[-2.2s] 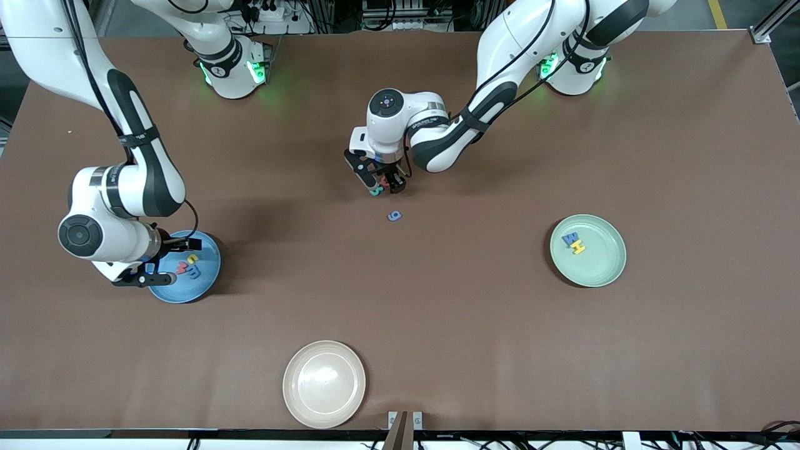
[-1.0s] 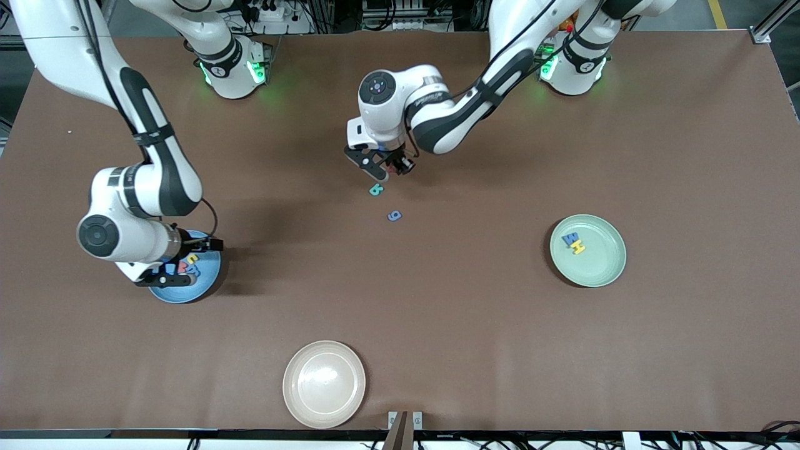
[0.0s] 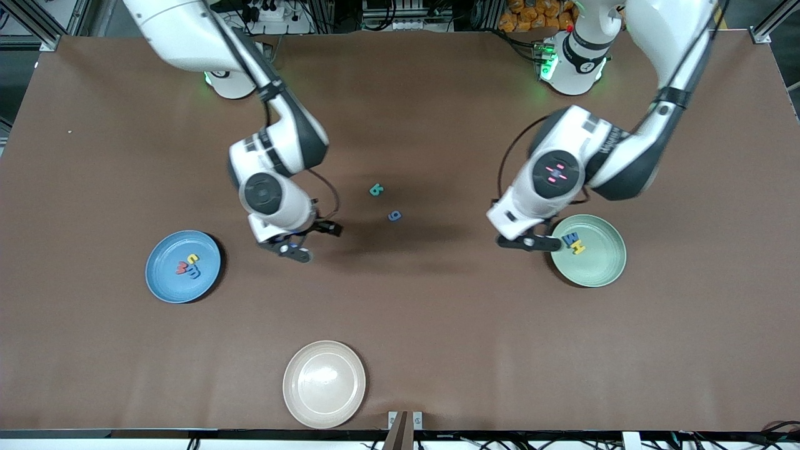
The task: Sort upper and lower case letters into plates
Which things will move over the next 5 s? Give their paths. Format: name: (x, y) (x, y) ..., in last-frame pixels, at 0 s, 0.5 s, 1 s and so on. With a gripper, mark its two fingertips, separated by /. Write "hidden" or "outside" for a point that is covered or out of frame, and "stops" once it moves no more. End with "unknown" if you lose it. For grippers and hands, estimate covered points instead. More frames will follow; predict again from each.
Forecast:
blue letter g: (394, 215) hidden hidden (394, 215) hidden hidden hidden (390, 218) (375, 229) (304, 270) (232, 309)
robot's left gripper: (510, 216)/(525, 217) (550, 228)/(564, 226) (582, 240)/(595, 239) (580, 247)/(593, 247) (571, 249)/(600, 251) (541, 232)/(578, 236) (516, 223)/(554, 225) (503, 218)/(541, 219) (496, 217)/(535, 217) (482, 211)/(521, 209) (446, 196)/(484, 193)
robot's right gripper: (302, 219)/(333, 230) (355, 212)/(383, 228) (376, 207)/(399, 227) (386, 198)/(407, 220) (384, 204)/(403, 226) (383, 205)/(402, 227) (387, 207)/(402, 224) (396, 212)/(402, 219) (385, 229)/(391, 236) (341, 260)/(349, 266) (261, 286)/(271, 290)

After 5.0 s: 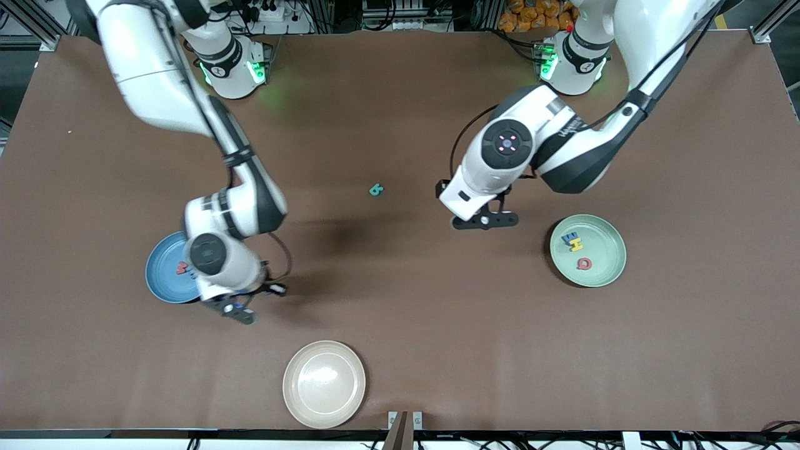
blue letter g: (240, 309) (186, 312) hidden (165, 260) stops
robot's left gripper: (449, 196)/(487, 194) (414, 190)/(450, 188) (381, 186)/(416, 181) (363, 187)/(393, 177) (364, 193)/(390, 178) (365, 195)/(390, 179) (364, 197)/(388, 181) (367, 196)/(384, 185) (369, 195)/(379, 188) (372, 207)/(383, 201) (398, 218)/(411, 213)
robot's right gripper: (268, 284)/(277, 288) (185, 284)/(195, 286) (171, 265)/(181, 265) (148, 254)/(166, 254) (144, 256)/(179, 255) (140, 254)/(179, 250) (141, 235)/(182, 229) (137, 224)/(177, 219) (110, 219)/(155, 211) (82, 200)/(131, 191) (58, 196)/(111, 186)

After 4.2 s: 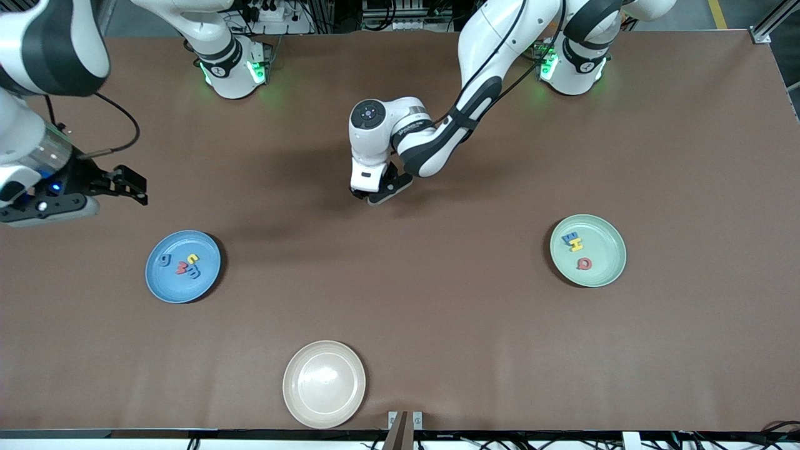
robot's left gripper: (368, 198)/(378, 192) (380, 211)/(392, 205) (412, 224)/(426, 219) (448, 225)/(463, 221) (492, 228)/(508, 225) (540, 232)/(555, 229) (573, 231)/(587, 229) (574, 236)/(587, 234) (581, 240)/(606, 240) (589, 239)/(624, 241) (596, 220)/(638, 224)
robot's right gripper: (99, 210)/(145, 202) (70, 197)/(121, 187) (53, 192)/(107, 182) (42, 184)/(98, 175) (49, 176)/(102, 174) (50, 176)/(102, 173) (55, 175)/(108, 171) (65, 171)/(118, 165) (64, 172)/(117, 166) (54, 167)/(108, 162) (55, 167)/(108, 162)

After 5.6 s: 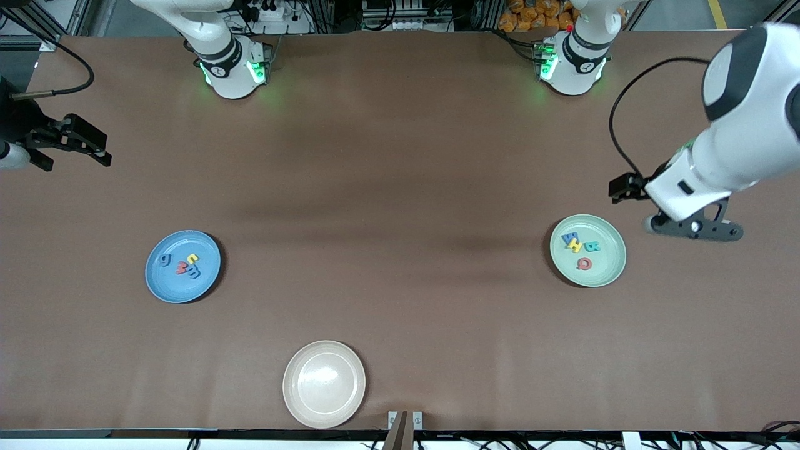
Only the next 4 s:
robot's left gripper: (615, 201)/(663, 206) (622, 184)/(673, 189) (632, 170)/(685, 174) (643, 165)/(697, 169) (648, 166)/(701, 169) (670, 167)/(723, 167) (681, 162)/(735, 161) stops

